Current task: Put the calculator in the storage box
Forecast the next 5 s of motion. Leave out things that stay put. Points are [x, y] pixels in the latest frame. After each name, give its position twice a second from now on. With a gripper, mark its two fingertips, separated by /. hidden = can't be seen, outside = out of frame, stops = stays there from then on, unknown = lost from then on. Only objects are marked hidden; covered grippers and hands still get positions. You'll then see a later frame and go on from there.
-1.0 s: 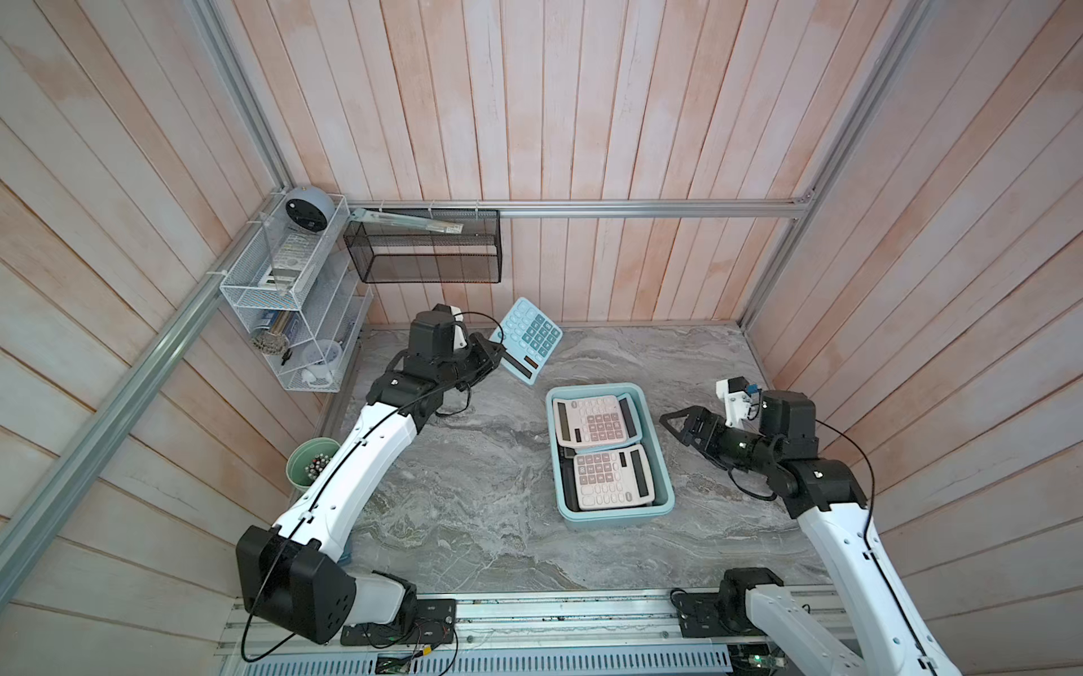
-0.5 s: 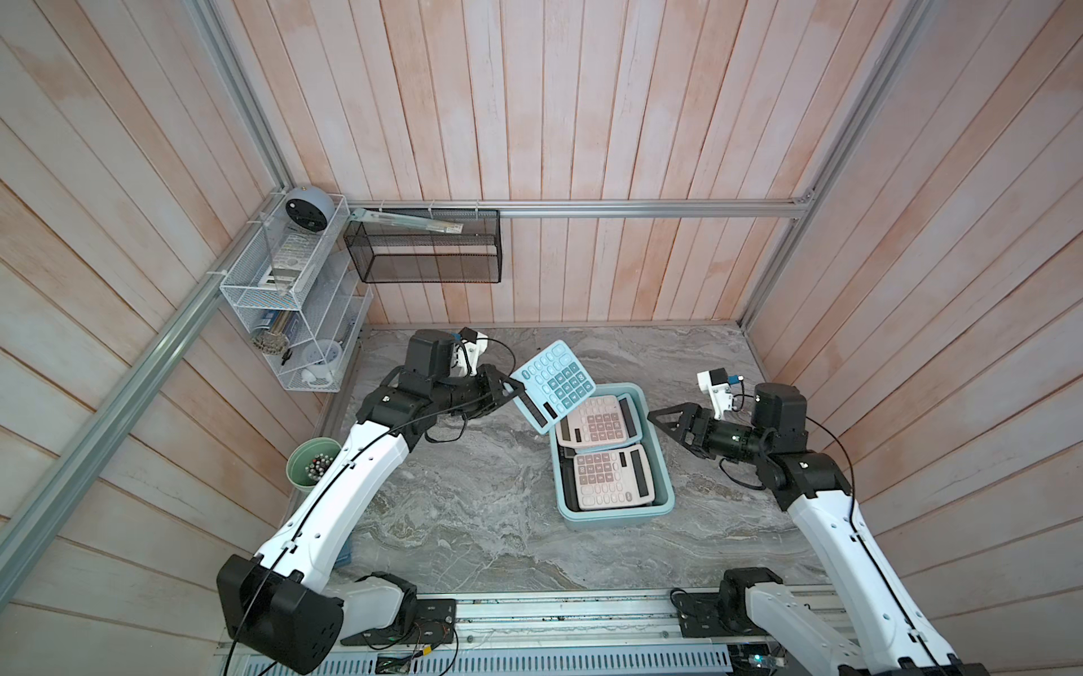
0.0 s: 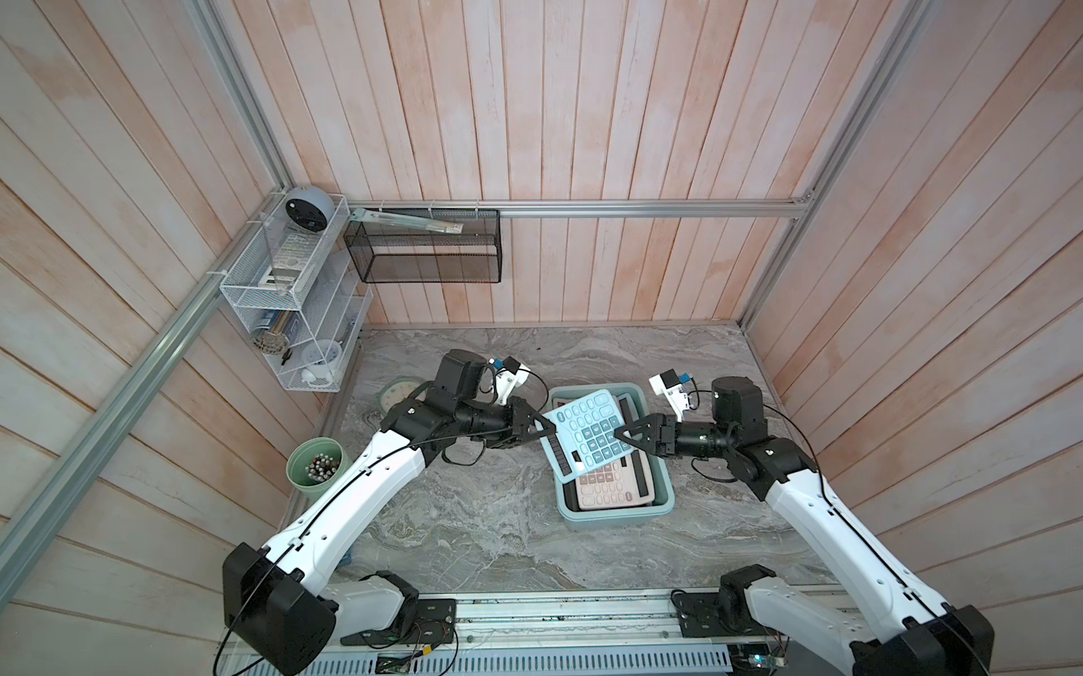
light blue calculator: [587, 434] [594, 449] [598, 461] [603, 472] [610, 477] [608, 479] [596, 483] [580, 491] stops
light blue storage box: [609, 455] [609, 455] [609, 455] [609, 455] [609, 455] [604, 455] [592, 457] [577, 464] stops
pink calculator: [592, 421] [592, 421] [592, 421] [592, 421] [592, 421] [587, 422] [576, 425] [562, 432] stops
robot's left gripper: [553, 431]/[553, 431] [557, 443]/[562, 441] [524, 436]/[559, 427] [520, 456]/[555, 444] [534, 455]/[568, 444] [546, 459]/[579, 446] [542, 465]/[574, 451] [521, 471]/[555, 457] [485, 459]/[522, 441] [425, 448]/[470, 430] [387, 438]/[433, 422]
robot's right gripper: [615, 435]/[623, 437] [611, 441]/[612, 440] [617, 452]/[619, 454] [621, 462]/[624, 464] [640, 450]/[651, 456] [645, 436]/[661, 444] [618, 446]/[636, 451] [603, 458]/[620, 462] [630, 441]/[662, 446] [663, 447]/[703, 445] [708, 421]/[749, 435]

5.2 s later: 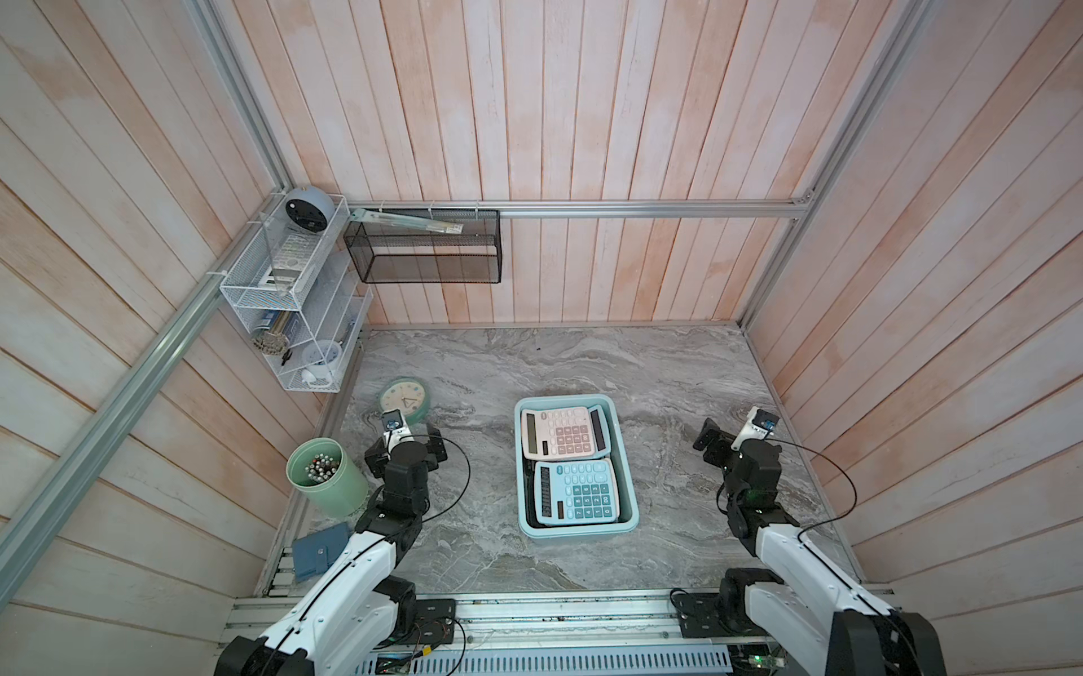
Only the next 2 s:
robot's left gripper: [381, 439]/[428, 426] [369, 433]/[412, 415] [376, 427]/[418, 413] [380, 417]/[422, 404] [380, 418]/[422, 405]
robot's right gripper: [712, 416]/[751, 433] [709, 410]/[749, 425] [703, 416]/[745, 427] [693, 418]/[733, 425] [694, 404]/[735, 412]

